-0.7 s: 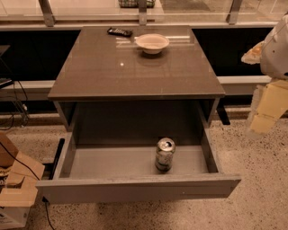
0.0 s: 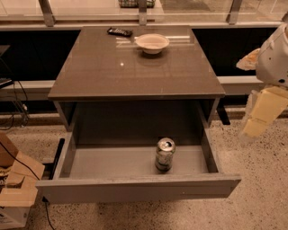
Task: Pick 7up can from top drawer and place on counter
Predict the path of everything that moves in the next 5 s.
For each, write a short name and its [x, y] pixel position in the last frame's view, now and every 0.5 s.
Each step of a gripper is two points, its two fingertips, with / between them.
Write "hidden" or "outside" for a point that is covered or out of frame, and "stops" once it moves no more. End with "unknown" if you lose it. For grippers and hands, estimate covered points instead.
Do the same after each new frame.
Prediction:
robot gripper with tan fingers: [245, 140]/[237, 66] [234, 144]/[226, 74] [222, 147]/[214, 83] [204, 155]/[201, 96] [186, 162]/[188, 109] [171, 168]/[178, 121] [167, 170]/[175, 128] [164, 170]/[173, 132] [160, 164]/[167, 135] [157, 157]/[160, 138] [157, 151]/[160, 135]

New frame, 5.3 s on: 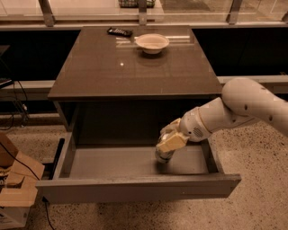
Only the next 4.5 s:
7up can: [166, 147] [169, 124] [166, 94] [160, 69] [148, 62] [144, 66] [142, 67] [142, 67] [142, 66] [159, 135]
robot gripper with tan fingers: [158, 148]/[161, 132] [162, 127]/[164, 109] [160, 96]/[161, 77] [153, 70]/[153, 51] [141, 61]/[140, 44] [136, 65]/[136, 49] [134, 65]/[134, 51] [134, 67]/[135, 50] [135, 71]/[136, 47] [137, 74]/[137, 42]

